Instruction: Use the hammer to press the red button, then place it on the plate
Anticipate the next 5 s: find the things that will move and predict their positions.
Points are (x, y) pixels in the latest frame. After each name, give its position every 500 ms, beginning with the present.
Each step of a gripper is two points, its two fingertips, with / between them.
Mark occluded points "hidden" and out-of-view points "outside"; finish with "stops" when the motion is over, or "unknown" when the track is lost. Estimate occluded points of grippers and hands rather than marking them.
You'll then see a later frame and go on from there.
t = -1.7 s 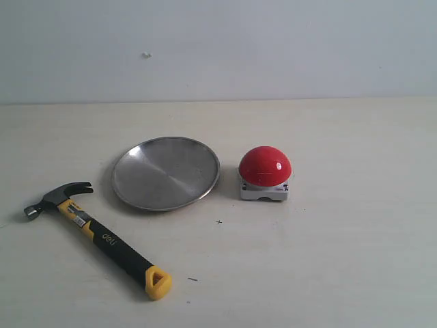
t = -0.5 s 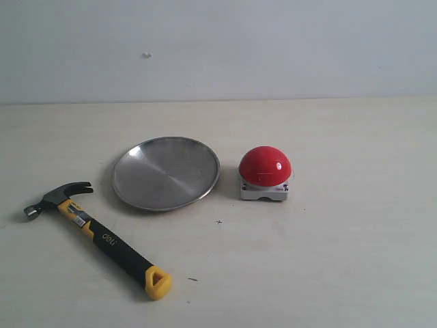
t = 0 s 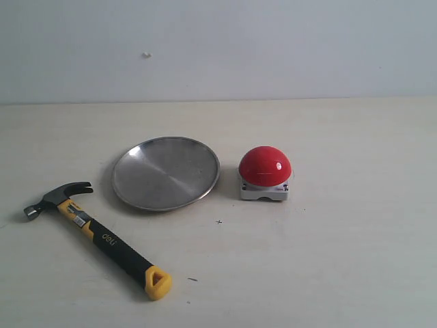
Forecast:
robot's left gripper: outside outside outside outside outside (41, 176)/(42, 175) (56, 198)/(56, 197) (59, 227)/(59, 227) (62, 229)/(91, 200) (52, 230)/(81, 201) (67, 236)/(94, 205)

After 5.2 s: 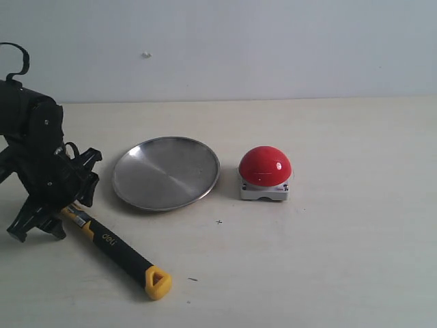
black and yellow claw hammer: (101, 238) (101, 238) (110, 230) (114, 232) (113, 234) (113, 234) (114, 233) (107, 241) (96, 252) (86, 262) (86, 262)
robot's left gripper: (62, 237)/(89, 206) (57, 238)/(84, 207) (67, 228)/(83, 209) (71, 224)/(84, 208) (67, 229)/(80, 213) (67, 229)/(80, 213) (67, 229)/(80, 213) (69, 225)/(83, 210) (53, 233)/(73, 221) stops

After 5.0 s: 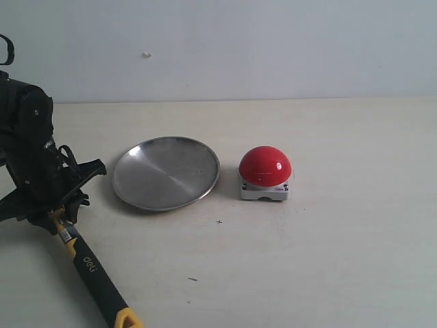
black and yellow claw hammer: (86, 262) (82, 266) (83, 261) (80, 262) (69, 264) (67, 259) (68, 255) (66, 258) (63, 261) (62, 257) (58, 254)
robot's left gripper: (54, 231)/(74, 220) (52, 232)/(73, 221) (48, 223)/(69, 211) (47, 224)/(69, 212) (46, 223)/(68, 212) (40, 219)/(63, 211) (46, 211)/(68, 203) (48, 209)/(70, 202) (47, 204)/(70, 199) (48, 204)/(72, 199) (52, 199)/(75, 196)

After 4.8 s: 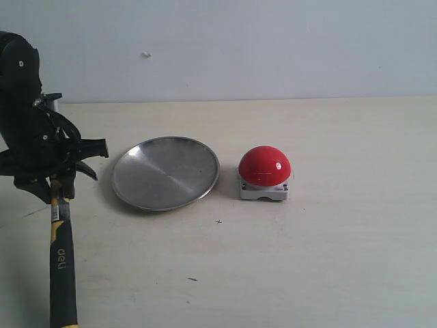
black and yellow claw hammer: (62, 254) (52, 253) (52, 259) (53, 259) (53, 256) (54, 254) (64, 254) (76, 254) (111, 246) (152, 236) (153, 235)
robot's left gripper: (51, 200)/(74, 195) (56, 192)/(78, 191) (59, 199)/(81, 199) (66, 199)/(87, 200) (66, 199)/(87, 200) (69, 196)/(89, 197) (76, 196)/(96, 196) (77, 197)/(98, 196) (109, 196)/(129, 190) (131, 187)/(149, 178) (131, 186)/(150, 177)
robot's right gripper: outside outside outside outside outside outside outside outside (409, 159)/(409, 159) (272, 238)/(294, 226) (196, 234)/(228, 225)

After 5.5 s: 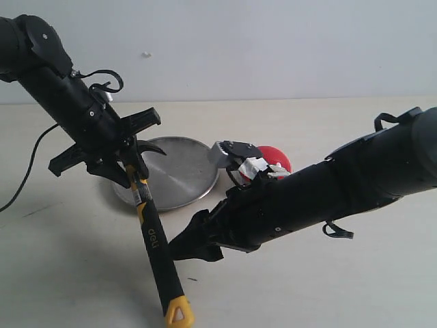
black and yellow claw hammer: (153, 235) (153, 235) (155, 235) (155, 235) (155, 235) (155, 235) (155, 235) (155, 234) (158, 232) (162, 229) (163, 227)
robot's left gripper: (131, 186)/(150, 177) (131, 186)/(150, 177) (132, 186)/(151, 176) (132, 186)/(151, 176) (132, 186)/(151, 176) (132, 186)/(151, 176) (132, 186)/(151, 176) (132, 185)/(151, 176) (133, 184)/(152, 174) (138, 180)/(156, 170) (139, 181)/(156, 170)
robot's right gripper: (169, 253)/(202, 242) (166, 262)/(197, 245) (157, 251)/(188, 236) (148, 255)/(178, 244) (136, 252)/(165, 245) (132, 263)/(159, 257) (134, 271)/(161, 266) (132, 270)/(157, 269) (133, 269)/(156, 268) (136, 268)/(154, 267) (141, 269)/(151, 268)

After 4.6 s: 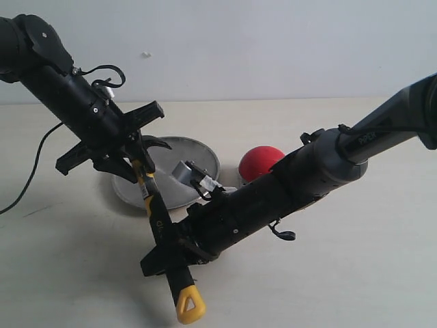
black and yellow claw hammer: (163, 229) (163, 227) (164, 224) (165, 224) (161, 227) (150, 227) (191, 186) (231, 145) (285, 132) (358, 159) (327, 171)
robot's left gripper: (138, 181)/(156, 170) (139, 179)/(156, 169) (140, 175)/(157, 165) (140, 176)/(157, 166) (128, 184)/(169, 158) (120, 134)/(152, 103) (109, 41)/(110, 40) outside outside outside outside
robot's right gripper: (140, 269)/(152, 268) (141, 268)/(151, 267) (142, 265)/(152, 264) (143, 267)/(153, 266) (145, 269)/(155, 267) (149, 267)/(160, 264) (153, 249)/(164, 246) (176, 174)/(190, 169) (285, 167)/(302, 162) (345, 184)/(364, 179) (318, 204)/(336, 198)

